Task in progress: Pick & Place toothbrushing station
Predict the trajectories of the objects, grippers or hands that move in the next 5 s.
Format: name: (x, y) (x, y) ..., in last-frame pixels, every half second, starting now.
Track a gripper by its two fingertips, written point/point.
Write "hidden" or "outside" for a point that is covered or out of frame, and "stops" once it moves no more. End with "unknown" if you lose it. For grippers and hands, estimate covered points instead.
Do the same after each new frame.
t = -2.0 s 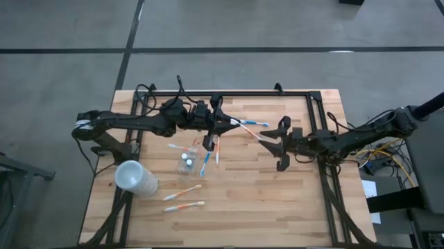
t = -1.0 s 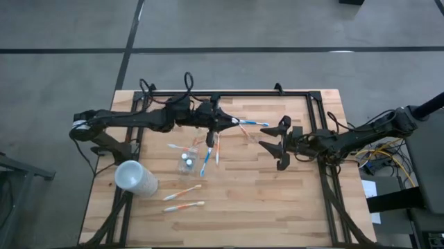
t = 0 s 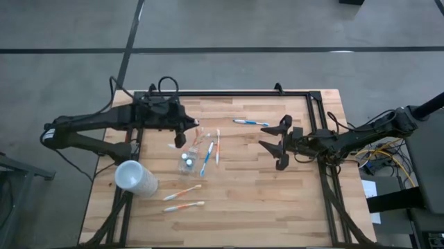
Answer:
orange and white toothbrush: (198, 133) (193, 141) (194, 144) (194, 144) (194, 143) stops
robot's left gripper: (198, 122)/(198, 123) (195, 131)/(195, 132) (195, 135)/(196, 136) (195, 135)/(195, 137) (193, 130)/(196, 136) (197, 116)/(200, 123) (199, 105)/(203, 111) (197, 98)/(201, 106) (194, 101)/(199, 108) (204, 120)/(207, 124) (205, 130)/(211, 131)
robot's right gripper: (259, 141)/(260, 130) (259, 139)/(261, 128) (259, 139)/(261, 128) (259, 139)/(261, 128) (259, 139)/(261, 128) (259, 139)/(261, 128) (259, 139)/(261, 128) (257, 136)/(260, 127) (254, 141)/(257, 135) (248, 142)/(251, 134) (248, 134)/(253, 125)

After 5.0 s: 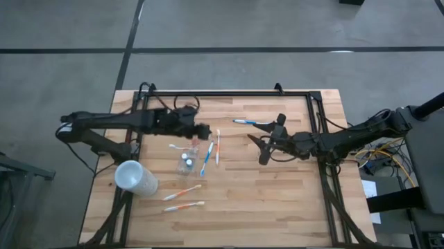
robot's left gripper: (205, 130)/(211, 131) (204, 107)/(211, 108) (206, 118)/(213, 119) (212, 126)/(219, 127) (213, 129)/(219, 130) (215, 130)/(221, 131) (214, 132)/(220, 133) (213, 131)/(217, 132) (214, 131)/(216, 131) (217, 130)/(219, 130) (227, 119)/(228, 120)

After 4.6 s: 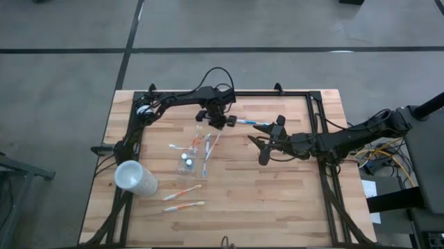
orange and white toothbrush: (214, 145) hidden hidden (198, 87) (196, 104) (188, 122) (190, 129) (191, 133) (191, 135) stops
robot's left gripper: (219, 129)/(220, 129) (228, 113)/(230, 114) (220, 79)/(221, 80) (200, 74)/(201, 74) (184, 94)/(184, 94) (183, 108)/(183, 108) (187, 116)/(187, 116) (188, 120)/(188, 121) (188, 123)/(188, 123) stops

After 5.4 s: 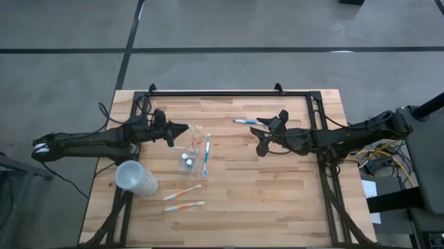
orange and white toothbrush: (192, 138) (186, 149) (185, 151) (185, 151) (185, 151) hidden hidden hidden hidden hidden (185, 151)
robot's left gripper: (187, 126)/(188, 127) (187, 122)/(188, 125) (183, 105)/(185, 110) (193, 126)/(195, 131) (194, 144)/(194, 149) (189, 160)/(190, 165) (187, 173)/(188, 178) (198, 177)/(199, 183) (198, 176)/(198, 181) (199, 178)/(200, 183) (200, 187)/(199, 192)

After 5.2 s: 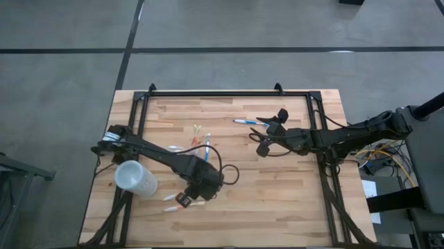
orange and white toothbrush: (182, 193) (182, 193) (181, 194) (180, 194) (180, 194) (176, 196) (176, 195) (175, 194) (175, 195) stops
robot's left gripper: (201, 192)/(197, 196) (206, 184)/(203, 188) (200, 184)/(197, 189) (201, 182)/(199, 187) (198, 177)/(195, 182) (192, 178)/(190, 183) (184, 174)/(182, 179) (183, 172)/(181, 178) (187, 178)/(187, 183) stops

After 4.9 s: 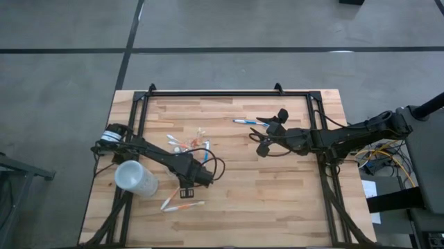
orange and white toothbrush: (173, 195) (165, 191) (162, 190) stops
robot's left gripper: (187, 177)/(187, 182) (189, 181)/(189, 181) (189, 181)/(189, 182) (188, 174)/(188, 174) (206, 181)/(205, 183) (190, 173)/(192, 178) (171, 171)/(175, 176) (169, 152)/(173, 157) (169, 150)/(173, 155) stops

